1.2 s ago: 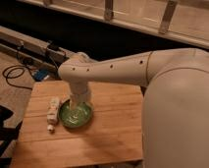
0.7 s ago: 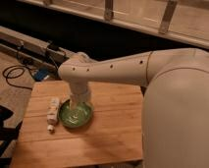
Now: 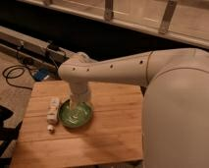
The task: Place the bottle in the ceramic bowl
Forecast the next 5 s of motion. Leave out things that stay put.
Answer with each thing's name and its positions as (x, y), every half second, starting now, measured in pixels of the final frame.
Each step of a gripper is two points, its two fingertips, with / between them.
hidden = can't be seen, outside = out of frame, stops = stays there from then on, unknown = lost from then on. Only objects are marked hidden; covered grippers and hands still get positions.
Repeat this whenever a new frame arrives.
robot's right gripper: (73, 110)/(94, 107) (73, 110)/(94, 107) (74, 109)/(94, 107) (63, 101)/(82, 96) (55, 95)/(74, 91) (54, 96)/(74, 91) (51, 99)/(70, 93) (48, 103)/(66, 97) (48, 104)/(66, 97) (43, 104)/(61, 96) (43, 105)/(60, 98)

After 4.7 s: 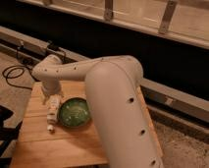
small white bottle: (53, 114) (53, 114) (53, 114) (52, 114) (53, 113) (53, 114) (52, 111) (50, 100) (56, 95) (68, 103) (75, 108)
robot's right gripper: (44, 104)/(61, 96) (42, 106)/(59, 98) (40, 109)/(57, 101) (42, 110)/(59, 103) (43, 113)/(60, 106) (49, 111)/(55, 108) (50, 107)/(51, 106) (46, 94)/(48, 94) (55, 88)/(56, 88) (74, 101)/(75, 100) (69, 102)/(80, 100)

